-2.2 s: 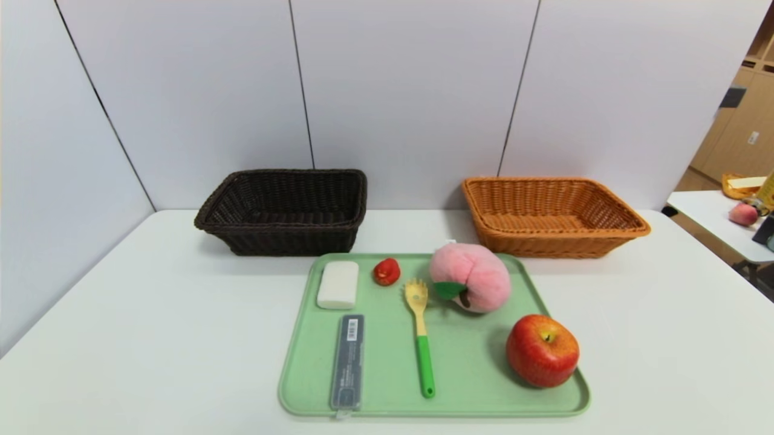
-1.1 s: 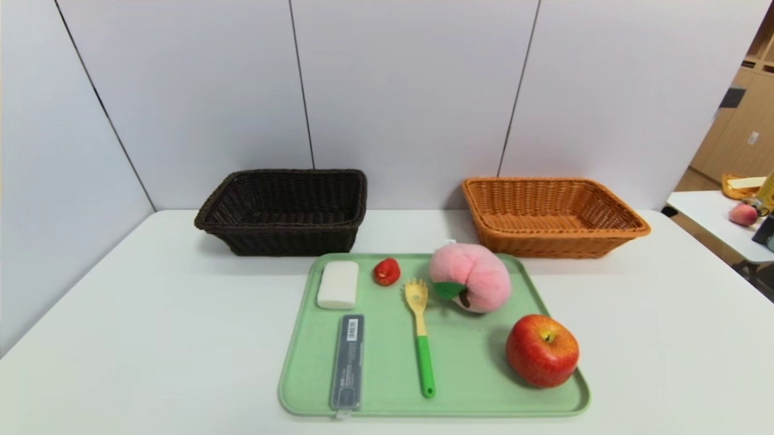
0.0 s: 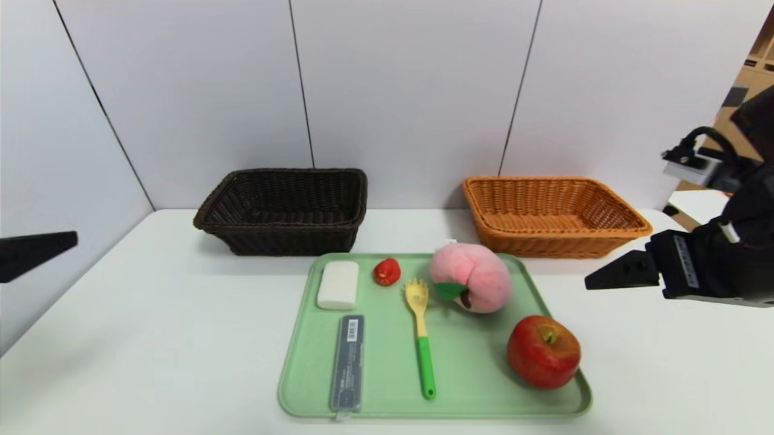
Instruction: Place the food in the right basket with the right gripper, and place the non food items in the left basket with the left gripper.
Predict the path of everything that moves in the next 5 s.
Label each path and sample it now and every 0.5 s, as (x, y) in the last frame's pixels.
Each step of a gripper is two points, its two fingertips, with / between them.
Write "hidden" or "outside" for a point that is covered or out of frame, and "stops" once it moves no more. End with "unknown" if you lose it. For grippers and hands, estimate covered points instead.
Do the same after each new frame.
red apple: (543, 352) (543, 352) (543, 352) (543, 352) (543, 352) (543, 353) (544, 330) (553, 254) (568, 161) (578, 194) (578, 204)
robot's left gripper: outside/(53, 234) (57, 290)/(140, 298) (105, 311)/(182, 317) (116, 318)/(192, 327) (113, 321)/(189, 330) (108, 324)/(183, 334) (104, 326)/(180, 337) (103, 319)/(179, 327) (110, 313)/(185, 321) (114, 317)/(189, 324) (119, 319)/(194, 326)
robot's right gripper: (604, 284)/(680, 292) (559, 326)/(643, 330) (525, 346)/(604, 341) (517, 351)/(593, 346) (502, 353)/(575, 350) (512, 355)/(568, 354) (512, 353)/(565, 354) (530, 219)/(578, 230) (551, 154)/(589, 162) (566, 189)/(601, 197) (563, 197)/(604, 207)

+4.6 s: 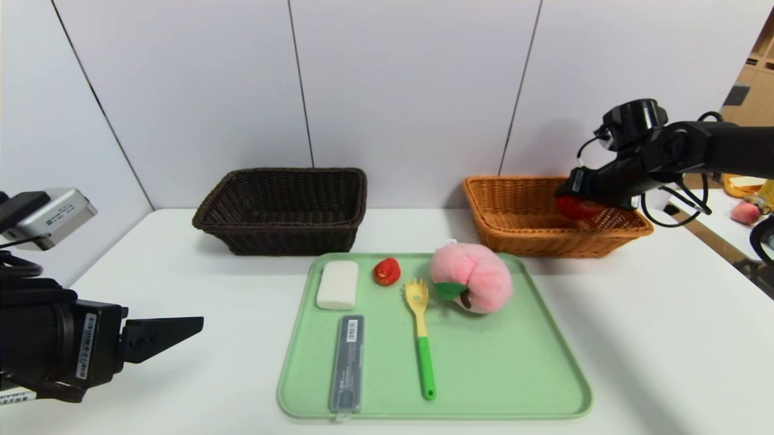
robot's left gripper: (115, 317)/(190, 324) (119, 319)/(194, 326) (115, 316)/(190, 322) (105, 316)/(183, 311) (73, 321)/(158, 319) (67, 326)/(152, 325) (69, 327)/(153, 327) (72, 328)/(156, 328) (74, 331)/(157, 332) stops
robot's right gripper: (567, 193)/(602, 202) (563, 196)/(605, 206) (557, 149)/(607, 160) (522, 167)/(585, 192) (507, 207)/(573, 264) (500, 236)/(559, 294) (484, 234)/(533, 290) (476, 252)/(524, 305) (466, 255)/(507, 307) (460, 256)/(498, 307) (465, 268)/(486, 295)

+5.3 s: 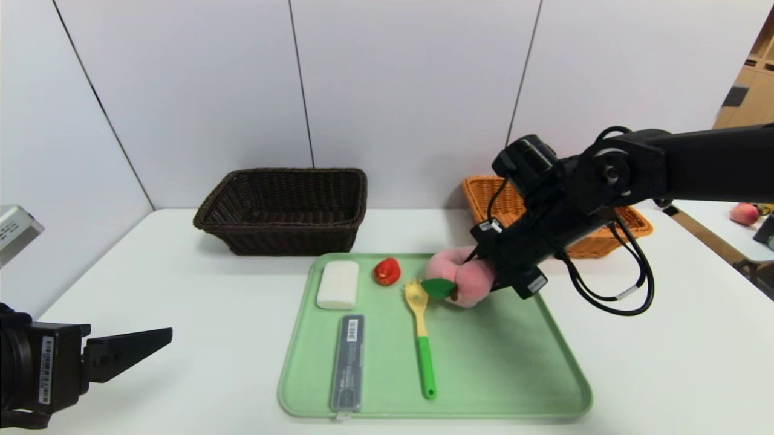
pink plush peach: (461, 275) (497, 172) (535, 103) (558, 138) (544, 173) (539, 182) (532, 190) (517, 202) (524, 208) (534, 212) (538, 213)
robot's left gripper: (76, 336)/(158, 337) (78, 340)/(160, 342) (73, 342)/(154, 345) (66, 346)/(148, 348) (65, 357)/(147, 361) (69, 360)/(149, 365) (70, 360)/(150, 366) (73, 360)/(153, 367) (80, 344)/(159, 348) (96, 314)/(174, 321) (87, 288)/(168, 295)
robot's right gripper: (469, 271)/(483, 288) (478, 217)/(490, 239) (552, 77)/(555, 112) (574, 136)/(580, 160) (556, 167)/(564, 184) (549, 178)/(558, 194) (540, 184)/(551, 204) (538, 164)/(556, 199) (541, 158)/(564, 198) (538, 125)/(567, 167) (505, 156)/(552, 184)

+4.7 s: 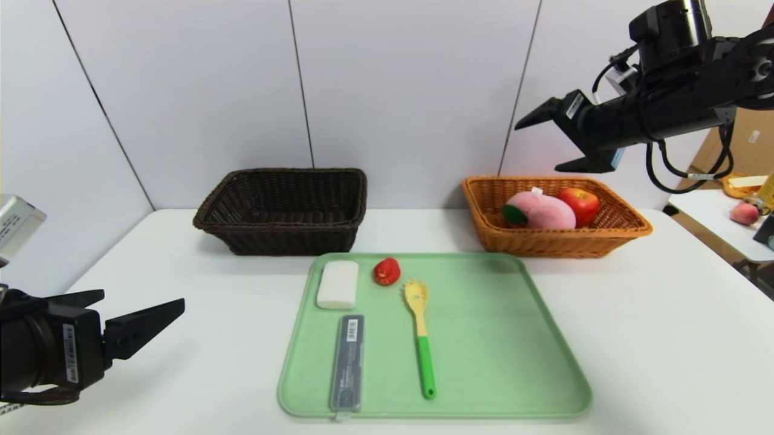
yellow pasta spoon with green handle: (421, 336) (421, 336) (421, 336) (421, 336) (421, 336) (421, 336) (421, 336) (422, 336) (420, 312) (401, 250) (366, 182)
robot's left gripper: (92, 303)/(172, 310) (78, 283)/(162, 289) (96, 283)/(179, 290) (77, 315)/(160, 325) (57, 340)/(140, 352) (55, 344)/(137, 357) (56, 344)/(139, 358) (57, 348)/(139, 362) (57, 353)/(140, 368) (54, 361)/(136, 377) (49, 373)/(131, 391)
robot's right gripper: (529, 125)/(565, 164) (491, 183)/(543, 207) (427, 275)/(491, 277) (397, 328)/(460, 313) (395, 340)/(457, 328) (400, 341)/(461, 327) (407, 341)/(453, 331) (424, 340)/(428, 340) (422, 318)/(426, 318) (392, 231)/(396, 231) (354, 153)/(358, 152)

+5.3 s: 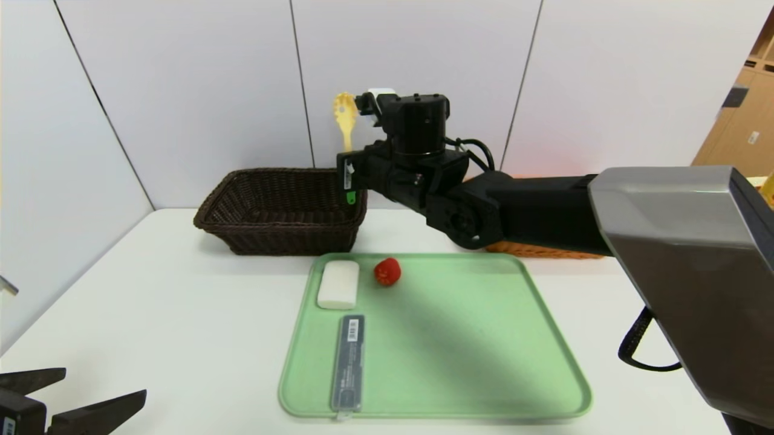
yellow pasta spoon with green handle: (347, 146) (343, 139) (338, 160) (331, 188) (309, 220) (304, 225) (304, 225) (304, 225) (304, 225) (304, 225) hidden
robot's left gripper: (49, 384)/(130, 403) (44, 418)/outside (44, 424)/outside (44, 426)/outside (48, 403)/(126, 430) (76, 340)/(156, 359) (150, 311)/(226, 327) (195, 310)/(266, 332) (214, 308)/(284, 330) (243, 304)/(316, 318) (266, 328)/(347, 340)
robot's right gripper: (348, 155)/(351, 155) (341, 149)/(344, 149) (338, 164)/(341, 164) (332, 166)/(351, 164) (324, 152)/(363, 150) (364, 163)/(416, 159) (471, 312)/(539, 301) (472, 292)/(550, 299) (492, 293)/(567, 281) (533, 291)/(614, 276) (591, 287)/(681, 278)

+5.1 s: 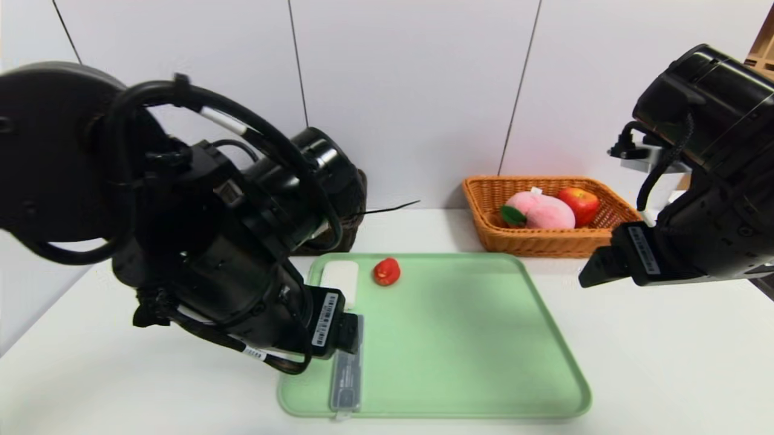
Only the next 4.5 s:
gray plastic case: (347, 364) (347, 364) (347, 364) (347, 364) (347, 364) (348, 364) (360, 363) (389, 342) (382, 262) (323, 187)
robot's left gripper: (267, 334)/(349, 347) (306, 345)/(384, 355) (315, 357)/(391, 362) (315, 356)/(387, 359) (321, 353)/(389, 357) (334, 357)/(380, 360) (346, 360)/(367, 362) (389, 342)/(411, 342) (387, 236)/(408, 230) (287, 179)/(304, 171)
robot's right gripper: (597, 283)/(689, 276) (617, 267)/(709, 266) (615, 274)/(706, 275) (613, 281)/(702, 282) (609, 288)/(697, 289) (605, 289)/(692, 290) (601, 290)/(687, 292) (600, 290)/(686, 292) (586, 279)/(667, 282) (584, 279)/(664, 282)

